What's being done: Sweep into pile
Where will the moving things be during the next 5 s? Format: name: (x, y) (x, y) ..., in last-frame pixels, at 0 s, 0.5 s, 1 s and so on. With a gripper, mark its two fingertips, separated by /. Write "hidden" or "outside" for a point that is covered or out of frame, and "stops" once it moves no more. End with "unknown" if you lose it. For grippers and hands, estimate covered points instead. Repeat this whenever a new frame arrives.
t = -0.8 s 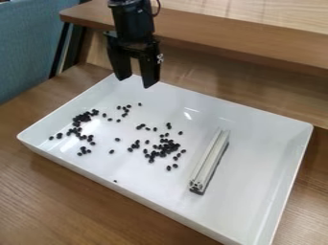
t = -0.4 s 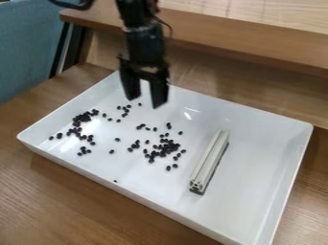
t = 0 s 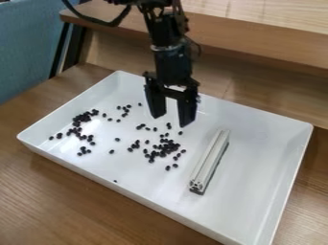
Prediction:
silver aluminum extrusion bar: (210, 161) (210, 161) (210, 161) (210, 161) (208, 160) (197, 168) (178, 166) (161, 157) (152, 140) (124, 130) (104, 128)
small black beans: (125, 136) (125, 136) (125, 136) (125, 136) (125, 136) (125, 136) (124, 135) (121, 134) (116, 128) (107, 124) (99, 123)
black robot gripper: (159, 116)/(186, 125) (176, 134)/(208, 143) (187, 148)/(222, 159) (187, 158)/(221, 170) (191, 163)/(215, 173) (181, 171)/(199, 182) (162, 168)/(178, 179) (145, 159)/(160, 169) (137, 142)/(152, 152) (110, 133)/(125, 142) (90, 130)/(105, 139)

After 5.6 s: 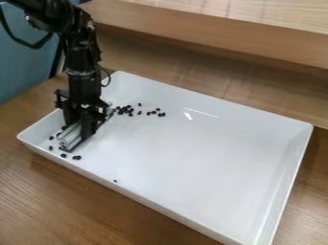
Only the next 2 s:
black robot gripper: (72, 128)/(88, 137) (76, 125)/(99, 135) (87, 116)/(114, 127) (109, 100)/(135, 110) (131, 84)/(156, 93)

